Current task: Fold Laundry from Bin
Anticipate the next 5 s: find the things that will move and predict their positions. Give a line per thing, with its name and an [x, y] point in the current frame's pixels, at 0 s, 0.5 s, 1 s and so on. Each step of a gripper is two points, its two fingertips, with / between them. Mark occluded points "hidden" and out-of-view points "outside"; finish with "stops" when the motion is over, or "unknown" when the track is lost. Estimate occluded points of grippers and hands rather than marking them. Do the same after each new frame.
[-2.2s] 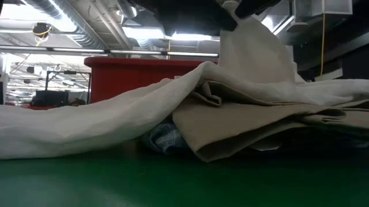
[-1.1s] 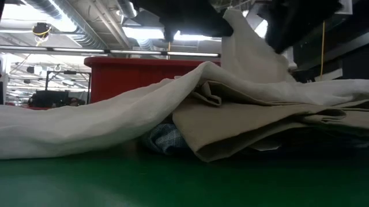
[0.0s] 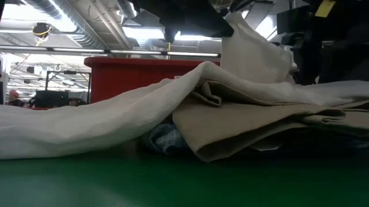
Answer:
white linen garment: [173, 95] [173, 95] [174, 95] [179, 93] [184, 89] [179, 93] [173, 98] [172, 99] [172, 101] [173, 108] [170, 110]
folded khaki garment: [268, 119] [268, 119] [268, 119] [268, 119] [268, 119] [268, 119] [268, 119] [268, 119] [283, 121] [322, 125] [317, 123]
blue plaid garment: [182, 139] [182, 139] [182, 139] [182, 139] [182, 139] [182, 139] [182, 139] [182, 139] [200, 144] [245, 156] [242, 158]
robot's left gripper: [232, 33]/[232, 33] [232, 33]/[232, 33] [232, 33]/[232, 33] [232, 28]/[232, 28] [227, 31]/[227, 31] [227, 34]/[232, 24] [221, 30]/[227, 18] [180, 72]/[183, 60] [114, 114]/[110, 109] [15, 143]/outside outside
robot's right gripper: [320, 92]/[305, 87] [309, 90]/[296, 84] [303, 87]/[303, 87] [343, 55]/[343, 55] outside outside/[359, 58] outside/[360, 58] [317, 65]/[307, 65] [337, 129]/[322, 127] outside outside

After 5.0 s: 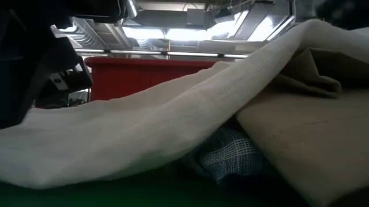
robot's left gripper: outside [37, 126]/outside [62, 132]/[28, 113] [71, 131]/[41, 114] [73, 131]/[44, 114] [87, 130]/[62, 113] [122, 128]/[109, 111] [188, 95]/[187, 70] [191, 70]/[194, 53] [121, 82]/[123, 77] [66, 88]/[64, 90]
robot's right gripper: outside [304, 26]/[289, 31] [278, 105]/[268, 102] [271, 123]/[263, 119] [265, 132]/[259, 128] [260, 124]/[259, 123] [240, 88]/[240, 88] [242, 88]/[242, 88] [247, 70]/[247, 70] [249, 62]/[249, 62] [249, 62]/[249, 62]

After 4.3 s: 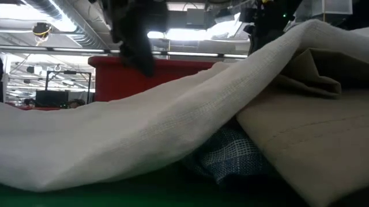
robot's left gripper: [151, 77]/[153, 66] [70, 83]/[69, 83] [19, 104]/[10, 107] [32, 97]/[28, 98] [45, 102]/[44, 104] [67, 105]/[71, 106] [59, 123]/[62, 125] [59, 128]/[60, 128] [84, 108]/[84, 108] [82, 111]/[85, 110] [75, 127]/[79, 129]
robot's right gripper: [249, 63]/[248, 63] [249, 62]/[249, 62] [249, 62]/[249, 62] [249, 62]/[249, 62] [249, 62]/[249, 62] [249, 62]/[249, 62] [249, 62]/[249, 62] [249, 62]/[248, 62] [246, 49]/[246, 49] [249, 50]/[249, 50] [249, 50]/[249, 50]

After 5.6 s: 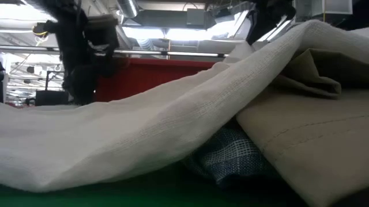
white linen garment: [170, 110] [168, 108] [167, 101] [166, 94] [164, 87] [164, 86] [164, 86] [168, 109] [168, 109] [165, 106] [164, 104]
robot's left gripper: [91, 115]/[91, 115] [87, 86]/[87, 86] [54, 66]/[54, 66] [34, 43]/[34, 43] outside outside outside outside [5, 67]/outside outside outside
robot's right gripper: [248, 43]/[247, 43] [272, 30]/[272, 30] [314, 7]/[314, 7] outside outside outside outside outside outside outside outside

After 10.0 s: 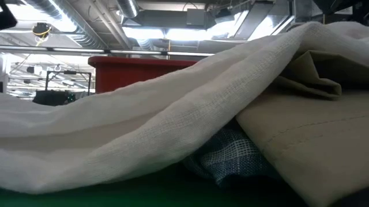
robot's left gripper: outside outside [103, 24]/[103, 23] outside outside [322, 35]/[343, 8] [322, 48]/[341, 22] [332, 31]/[353, 0] [331, 35]/[352, 5] [337, 25]/outside outside
robot's right gripper: outside outside outside outside outside outside outside [355, 9]/[355, 9] [347, 10]/[347, 10] outside outside

